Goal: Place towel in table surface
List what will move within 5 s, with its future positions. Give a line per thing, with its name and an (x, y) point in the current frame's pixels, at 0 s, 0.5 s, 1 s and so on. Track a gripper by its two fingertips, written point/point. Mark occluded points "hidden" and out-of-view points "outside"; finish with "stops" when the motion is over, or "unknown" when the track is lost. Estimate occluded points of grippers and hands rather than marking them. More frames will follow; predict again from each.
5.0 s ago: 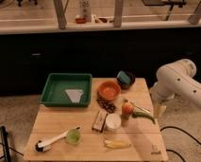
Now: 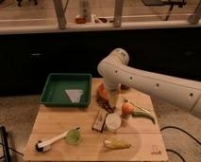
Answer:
robot's right gripper: (113, 106)/(107, 86) (108, 105)/(103, 84) (105, 104)/(100, 83) (101, 102)/(97, 82) (99, 101)/(95, 81) (96, 100)/(93, 81) (94, 100)/(91, 81) (92, 99)/(89, 81) (90, 99)/(87, 80) stops

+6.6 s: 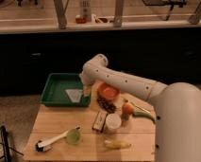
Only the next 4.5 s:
robot's right gripper: (85, 96)/(80, 78) (83, 95)/(77, 77) (80, 96)/(75, 79) (78, 98)/(72, 81) (79, 99)/(72, 83) (79, 100)/(73, 84) (78, 101)/(73, 86) (78, 102)/(73, 87) (78, 103)/(73, 88) (77, 103)/(73, 89)

